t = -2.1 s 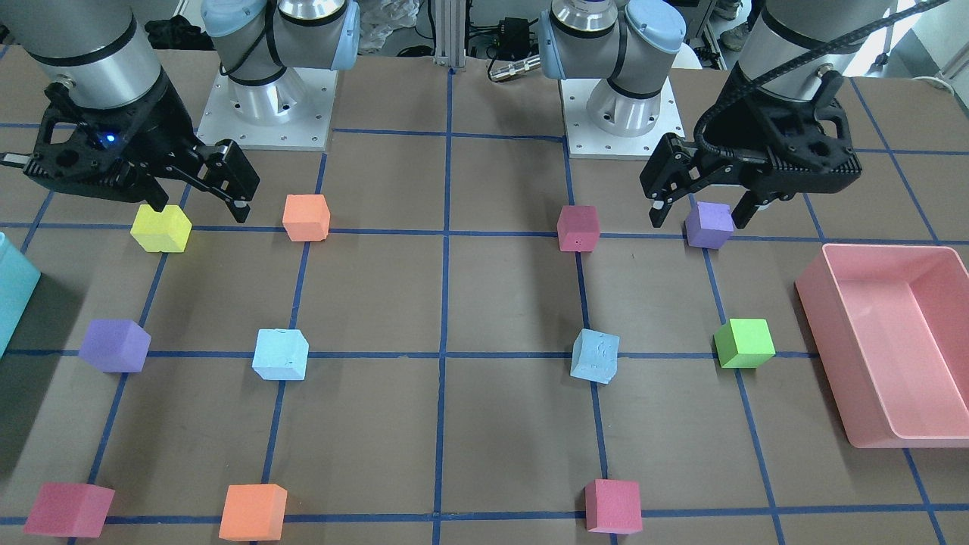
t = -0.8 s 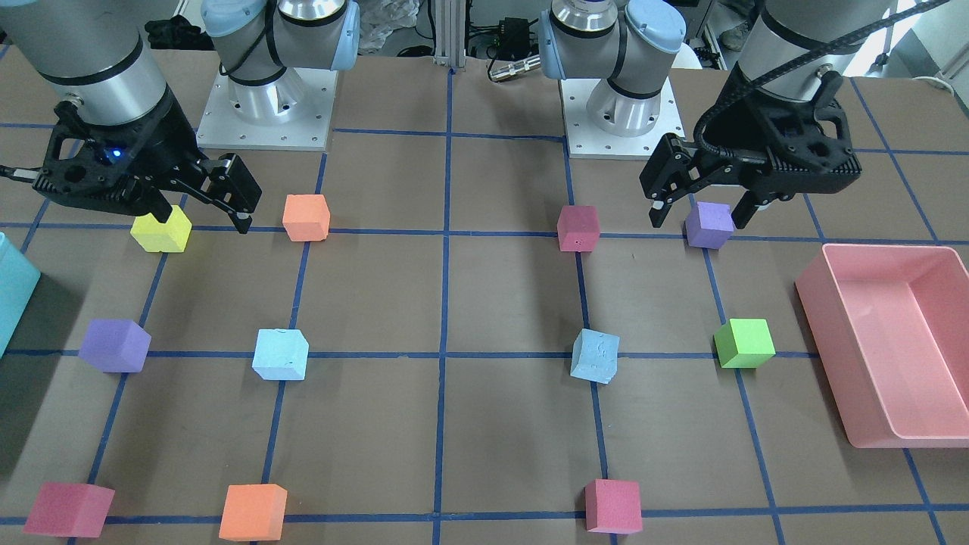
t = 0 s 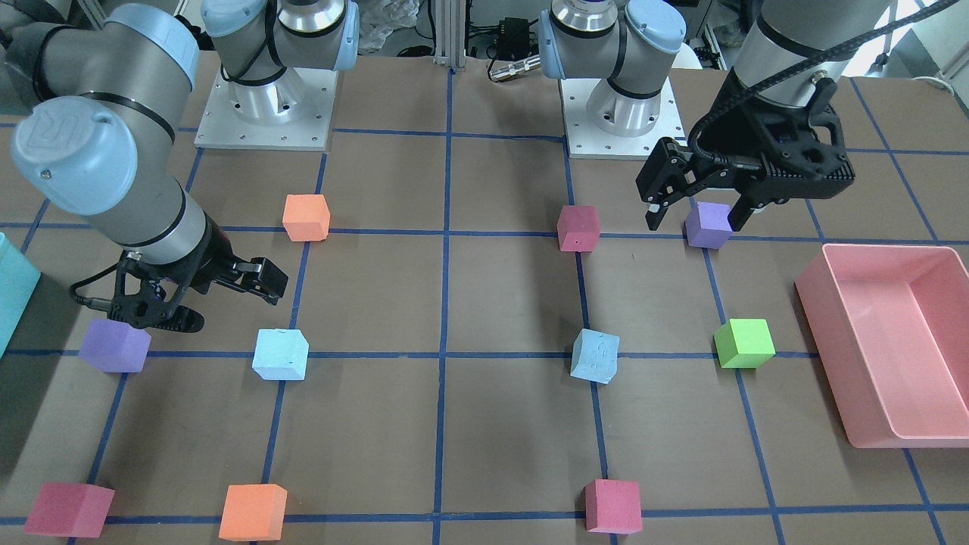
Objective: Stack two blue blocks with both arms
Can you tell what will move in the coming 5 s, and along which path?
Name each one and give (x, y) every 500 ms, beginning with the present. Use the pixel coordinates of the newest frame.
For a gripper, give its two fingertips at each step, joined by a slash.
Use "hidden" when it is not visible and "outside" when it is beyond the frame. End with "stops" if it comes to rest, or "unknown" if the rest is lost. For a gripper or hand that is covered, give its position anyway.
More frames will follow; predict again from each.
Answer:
light blue block: (280, 354) (280, 354) (280, 354) (280, 354) (293, 345) (333, 316) (373, 287) (407, 266) (435, 252) stops
light blue block: (595, 356) (595, 356) (595, 356) (595, 356) (595, 356) (594, 358) (594, 360) (594, 363) (596, 367) (598, 352) (599, 332)
robot's left gripper: (727, 226)/(653, 225) (702, 267)/(633, 267) (662, 316)/(604, 316) (646, 342)/(591, 340) (623, 354)/(569, 350) (618, 360)/(569, 357) (608, 363)/(577, 361) (611, 369)/(581, 367) (615, 372)/(584, 370) (613, 364)/(581, 362) (615, 336)/(583, 335)
robot's right gripper: (275, 298)/(212, 288) (285, 337)/(225, 329) (296, 351)/(239, 346) (308, 350)/(253, 347) (308, 347)/(262, 347) (300, 345)/(267, 344) (363, 294)/(330, 291) (434, 244)/(405, 241) (454, 238)/(426, 236) (456, 246)/(429, 243) (464, 251)/(422, 246)

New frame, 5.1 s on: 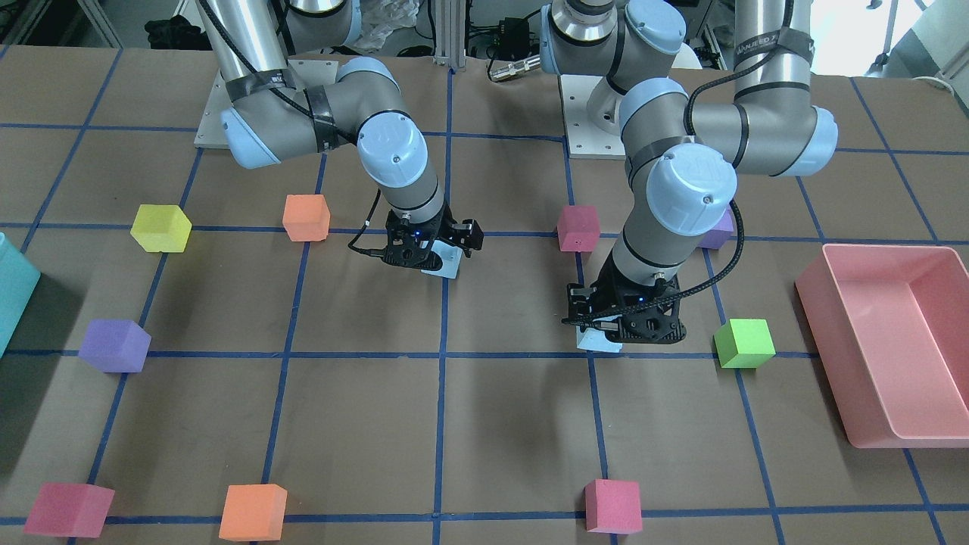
light blue block: (600, 329) (553, 290) (505, 252) (468, 233) (451, 234) (441, 233) stops
robot's left gripper: (616, 329)/(583, 329) (599, 286)/(565, 286) (518, 244)/(485, 244) (481, 229)/(450, 230) (464, 240)/(433, 242) (455, 239)/(425, 240) (454, 238)/(424, 239) (464, 235)/(414, 237) (472, 235)/(416, 234) (581, 248)/(514, 244) (735, 207)/(657, 203)
robot's right gripper: (466, 252)/(421, 246) (445, 251)/(391, 241) (372, 264)/(307, 255) (277, 264)/(207, 251) (238, 233)/(164, 216) (238, 204)/(160, 191) (254, 196)/(174, 191) (268, 182)/(191, 179) stops

